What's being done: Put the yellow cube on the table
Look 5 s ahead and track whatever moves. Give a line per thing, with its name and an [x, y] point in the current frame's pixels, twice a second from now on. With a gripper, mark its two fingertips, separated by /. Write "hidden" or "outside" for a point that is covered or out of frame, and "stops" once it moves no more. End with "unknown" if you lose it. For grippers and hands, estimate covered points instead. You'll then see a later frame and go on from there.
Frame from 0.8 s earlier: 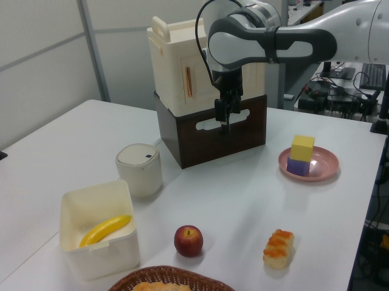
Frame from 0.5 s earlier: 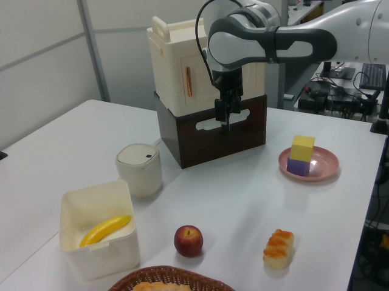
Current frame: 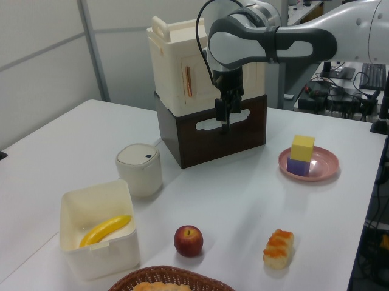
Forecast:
gripper: [237, 113]/[227, 129] [237, 113]/[227, 129] [237, 113]/[227, 129] [237, 113]/[227, 129] [237, 113]/[227, 129] [238, 112]/[228, 128] [263, 99]/[253, 114] [306, 98]/[300, 111] [308, 119]/[302, 132] [309, 130]/[303, 143] [310, 137]/[305, 149]

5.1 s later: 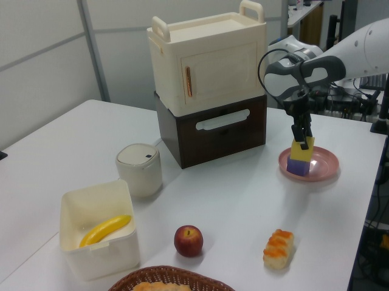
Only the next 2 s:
yellow cube: [302, 148] [289, 139] [266, 146] [240, 177] [229, 199]
gripper: [309, 138]/[306, 149] [301, 128]/[298, 136] [271, 137]/[269, 144] [247, 156]/[243, 167] [234, 143]/[227, 160]

